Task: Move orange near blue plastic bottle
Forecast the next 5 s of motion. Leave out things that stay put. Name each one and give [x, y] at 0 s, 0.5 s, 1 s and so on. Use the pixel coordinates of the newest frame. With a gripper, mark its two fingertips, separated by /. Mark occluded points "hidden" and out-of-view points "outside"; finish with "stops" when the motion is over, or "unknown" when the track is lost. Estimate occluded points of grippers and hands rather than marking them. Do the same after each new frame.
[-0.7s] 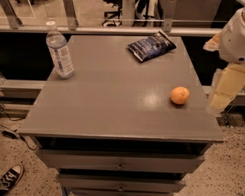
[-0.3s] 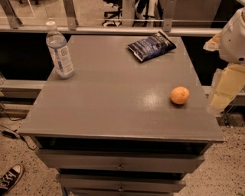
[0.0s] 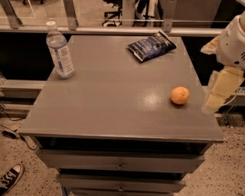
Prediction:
orange: [180, 95] [180, 95] [180, 95] [180, 96] [180, 96] [181, 86] [183, 76] [167, 72] [150, 68] [139, 65] [125, 62]
robot gripper with yellow fingers: [206, 111]/[202, 51] [197, 112]/[196, 61] [190, 115]/[190, 69] [183, 114]/[183, 77] [174, 106]/[175, 89] [176, 95]/[177, 79] [178, 85]/[179, 69] [161, 81]/[162, 65] [144, 76]/[146, 60] [133, 73]/[135, 57] [120, 70]/[122, 54]

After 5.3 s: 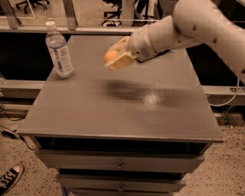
orange: [113, 59] [98, 57] [90, 62] [85, 65] [81, 67] [79, 68] [78, 71] [84, 69] [86, 69] [83, 69] [83, 70]
robot gripper with yellow fingers: [107, 67]/[109, 51] [91, 65]/[94, 49] [83, 69]/[87, 55] [78, 72]/[82, 58] [74, 73]/[78, 60] [71, 75]/[76, 60] [69, 78]/[77, 60] [71, 87]/[85, 53] [73, 88]/[87, 54] [77, 89]/[91, 54] [85, 89]/[100, 55]

